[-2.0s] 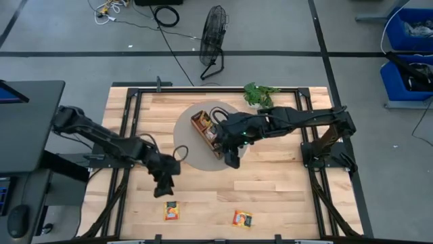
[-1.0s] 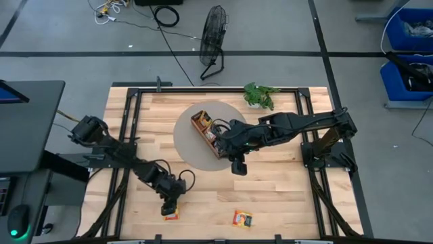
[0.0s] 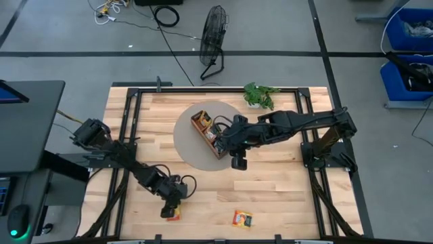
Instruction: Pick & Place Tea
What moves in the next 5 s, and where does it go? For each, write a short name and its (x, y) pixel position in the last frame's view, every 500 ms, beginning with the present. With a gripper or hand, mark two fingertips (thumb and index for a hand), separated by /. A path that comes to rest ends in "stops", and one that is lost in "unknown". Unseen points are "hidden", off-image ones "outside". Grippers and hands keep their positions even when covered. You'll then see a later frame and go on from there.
yellow tea packet: (173, 211) (176, 203) (181, 192) (190, 180) (198, 160) (199, 152) (200, 152) (201, 150) (207, 137) (216, 113) (214, 104)
robot's left gripper: (176, 203)/(176, 203) (177, 195)/(177, 196) (181, 185)/(181, 185) (190, 171)/(190, 171) (195, 152)/(195, 152) (199, 144)/(199, 144) (200, 143)/(200, 143) (200, 143)/(200, 144) (201, 126)/(201, 129) (194, 111)/(195, 119) (197, 104)/(198, 112)
robot's right gripper: (224, 151)/(224, 143) (223, 150)/(224, 142) (218, 161)/(218, 153) (210, 163)/(210, 157) (208, 160)/(209, 154) (205, 153)/(207, 147) (205, 155)/(206, 149) (205, 152)/(205, 151) (212, 140)/(212, 140) (220, 115)/(220, 115) (216, 108)/(216, 108)

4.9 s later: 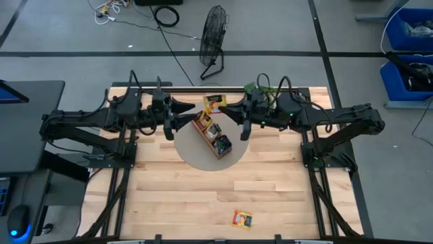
yellow tea packet: (214, 104) (210, 104) (210, 103) (211, 114) (213, 127) (215, 142) (215, 143) (214, 144) (214, 141) (214, 111) (214, 86)
robot's left gripper: (195, 106)/(197, 114) (202, 105)/(203, 113) (205, 107)/(205, 110) (206, 114)/(206, 114) (203, 134)/(203, 134) (205, 143)/(205, 143) (203, 145)/(203, 145) (202, 146)/(202, 146) (203, 144)/(203, 144) (193, 117)/(194, 120) (165, 102)/(166, 105)
robot's right gripper: (219, 108)/(219, 108) (213, 109)/(213, 109) (213, 108)/(213, 108) (219, 116)/(220, 112) (241, 131)/(242, 124) (225, 136)/(226, 127) (216, 139)/(217, 133) (216, 140)/(217, 138) (217, 138)/(217, 138) (222, 111)/(222, 111) (223, 85)/(223, 85)

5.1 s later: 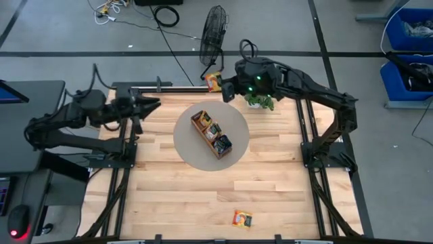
yellow tea packet: (214, 82) (205, 91) (203, 110) (203, 115) (203, 117) stops
robot's left gripper: (160, 100)/(162, 104) (150, 100)/(151, 103) stops
robot's right gripper: (222, 82)/(222, 82) (210, 90)/(210, 90) (206, 108)/(206, 108) (206, 114)/(206, 114) (207, 118)/(207, 118) (205, 118)/(205, 118) (203, 120)/(207, 117) (199, 123)/(202, 118) (198, 119)/(199, 115) (209, 110)/(209, 109) (239, 116)/(239, 116)

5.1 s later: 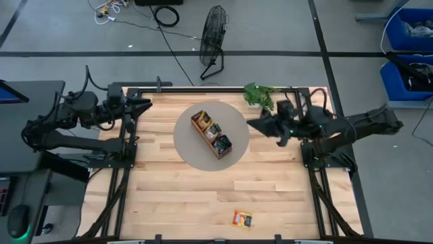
robot's left gripper: (151, 101)/(153, 104) (151, 102)/(153, 105) (157, 104)/(158, 107) (157, 113)/(158, 116) stops
robot's right gripper: (246, 121)/(245, 121) (254, 163)/(254, 163) (263, 188)/(265, 186) (252, 206)/(254, 197) (248, 220)/(251, 210) (248, 219)/(250, 208) (248, 219)/(249, 209) (250, 213)/(250, 213) (247, 202)/(247, 202) (245, 201)/(246, 197) (242, 212)/(246, 200)

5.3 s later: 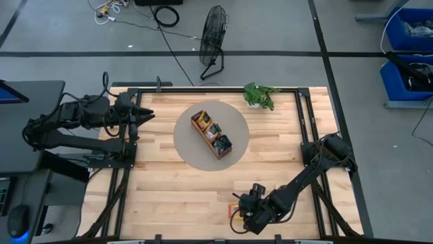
yellow tea packet: (238, 212) (240, 209) (241, 205) (242, 195) hidden (219, 144) (217, 136) (217, 136) (217, 137) (216, 135) (214, 131)
human hand: outside outside outside outside outside (26, 220)/(17, 211) (31, 221)/(24, 212) (31, 223)/(25, 214) stops
robot's left gripper: (154, 112)/(155, 116) (154, 112)/(155, 116) (154, 112)/(155, 116) (157, 114)/(158, 118) (167, 119)/(168, 121) (185, 131)/(186, 132) (204, 142)/(207, 141) (211, 134)/(214, 132) (212, 139)/(214, 138) (212, 139)/(213, 139) (209, 141)/(209, 141)
robot's right gripper: (242, 215)/(245, 201) (243, 213)/(244, 199) (243, 206)/(244, 203) (247, 194)/(247, 194) (239, 169)/(239, 169) (230, 146)/(230, 146) (229, 134)/(229, 134) (226, 136)/(226, 136) (222, 136)/(222, 136) (225, 136)/(225, 136) (227, 138)/(228, 132)

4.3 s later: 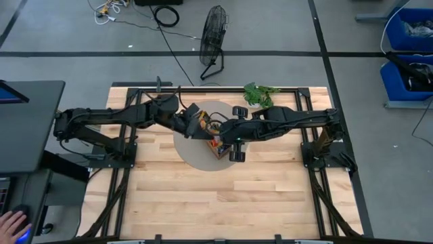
yellow tea packet: (216, 137) (215, 133) (213, 129) (210, 120) (207, 118) (209, 117) (213, 110) (204, 110) (204, 114) (204, 117) (203, 120)
robot's left gripper: (213, 138)/(213, 138) (212, 140)/(212, 140) (206, 136)/(206, 136) (202, 124)/(202, 124) (199, 124)/(199, 124) (200, 124)/(200, 124) (181, 114)/(180, 118) (153, 113)/(153, 117) (137, 110)/(137, 114) stops
robot's right gripper: (225, 136)/(225, 136) (225, 137)/(225, 136) (231, 133)/(234, 122) (223, 118)/(225, 109) (210, 118)/(212, 111) (210, 114)/(210, 113) (217, 107)/(217, 107) (206, 105)/(206, 105) (204, 112)/(204, 112) (205, 109)/(205, 109) (205, 116)/(205, 116)

